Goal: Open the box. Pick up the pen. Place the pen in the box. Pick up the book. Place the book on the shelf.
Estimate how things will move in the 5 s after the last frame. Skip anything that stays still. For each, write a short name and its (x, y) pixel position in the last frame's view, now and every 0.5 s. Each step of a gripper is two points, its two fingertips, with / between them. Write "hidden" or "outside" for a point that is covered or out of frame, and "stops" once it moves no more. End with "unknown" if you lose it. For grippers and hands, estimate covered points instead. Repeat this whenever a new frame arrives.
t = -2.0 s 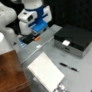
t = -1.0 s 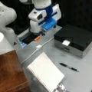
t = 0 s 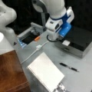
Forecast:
gripper: (60, 38)/(68, 29) (63, 45)/(69, 35) (64, 47)/(68, 36) (63, 48)/(67, 37) (63, 48)/(67, 37) (64, 48)/(67, 37) (65, 48)/(68, 37) (65, 48)/(69, 37) (66, 46)/(69, 38) (67, 42)/(68, 41) (67, 42)/(68, 41)

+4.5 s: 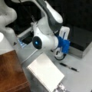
black box lid with white tab: (75, 35) (75, 34) (75, 34) (76, 30) (78, 25) (80, 21) (81, 19) (83, 18) (84, 17) (85, 17) (85, 17)
gripper: (67, 42)/(68, 41) (67, 42)/(68, 41) (68, 39)/(68, 38) (70, 32)/(70, 31) (74, 22)/(75, 20) (78, 15)/(78, 14) (81, 11)/(81, 10) (83, 8)/(83, 7) (83, 11)/(85, 5) (83, 11)/outside (83, 10)/outside

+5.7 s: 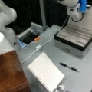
gripper: (80, 10)/outside (76, 14)/(79, 1) (69, 19)/(74, 8) (62, 29)/(67, 20) (60, 35)/(64, 27) (63, 45)/(63, 37) (64, 53)/(63, 44) (67, 59)/(64, 50) (69, 65)/(65, 56) (72, 71)/(68, 61) (72, 74)/(68, 64)

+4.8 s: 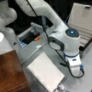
black pen: (69, 67) (69, 67) (69, 67) (69, 67) (69, 67) (69, 67) (69, 66) (69, 63) (68, 59) (68, 53) (69, 47)
gripper: (72, 73)/(68, 64) (72, 73)/(68, 64) (71, 72)/(67, 63) (70, 72)/(67, 63) (70, 72)/(67, 63) (69, 70)/(68, 66) (69, 68)/(68, 67) (68, 65)/(68, 64) (66, 60)/(66, 59) (67, 54)/(67, 53) (68, 47)/(68, 46)

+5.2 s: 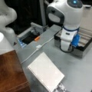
black pen: (70, 44) (72, 40) (75, 35) (76, 34) (76, 35) (75, 35) stops
gripper: (68, 44)/(69, 43) (71, 37)/(71, 36) (73, 33)/(74, 32) (75, 34)/(76, 33) (75, 35)/(76, 34) (73, 35)/(74, 34) (72, 36)/(75, 34) (70, 38)/(76, 32) (69, 37)/(76, 31) (65, 38)/(71, 31) (59, 41)/(64, 34)

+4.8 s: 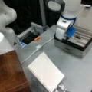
gripper: (61, 40)/(66, 33) (55, 43)/(60, 38) (50, 47)/(54, 43) (47, 50)/(48, 49) (45, 54)/(45, 54) (46, 55)/(45, 57) (45, 57)/(44, 58) (45, 56)/(43, 58) (45, 58)/(43, 60) (45, 59)/(44, 61) (45, 59)/(45, 60)

